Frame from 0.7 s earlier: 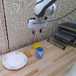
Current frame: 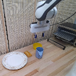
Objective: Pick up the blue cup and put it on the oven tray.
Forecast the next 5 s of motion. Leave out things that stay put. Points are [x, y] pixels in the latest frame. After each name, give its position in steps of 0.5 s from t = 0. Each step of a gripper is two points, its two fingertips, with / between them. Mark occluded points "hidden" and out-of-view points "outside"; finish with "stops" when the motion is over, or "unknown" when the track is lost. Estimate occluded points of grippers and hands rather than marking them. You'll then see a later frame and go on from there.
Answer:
blue cup: [40, 53] [40, 53] [40, 53] [40, 53] [40, 53] [40, 53] [40, 50] [40, 42] [41, 35] [45, 29] [50, 26]
gripper: [43, 36]/[37, 37] [45, 41]/[38, 42] [46, 45]/[40, 47] [46, 49]/[40, 51] [46, 51]/[41, 52] [45, 52]/[43, 52] [44, 50]/[44, 50] [44, 41]/[44, 41] [46, 34]/[45, 34] [50, 30]/[49, 30] [55, 27]/[54, 27]

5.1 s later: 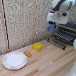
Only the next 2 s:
blue cup: [51, 26] [55, 26] [58, 26] [61, 28] [60, 31]
gripper: [55, 27]/[55, 27] [58, 28]/[58, 28] [63, 27]/[62, 27] [66, 28]/[66, 28] [65, 32]/[65, 31]

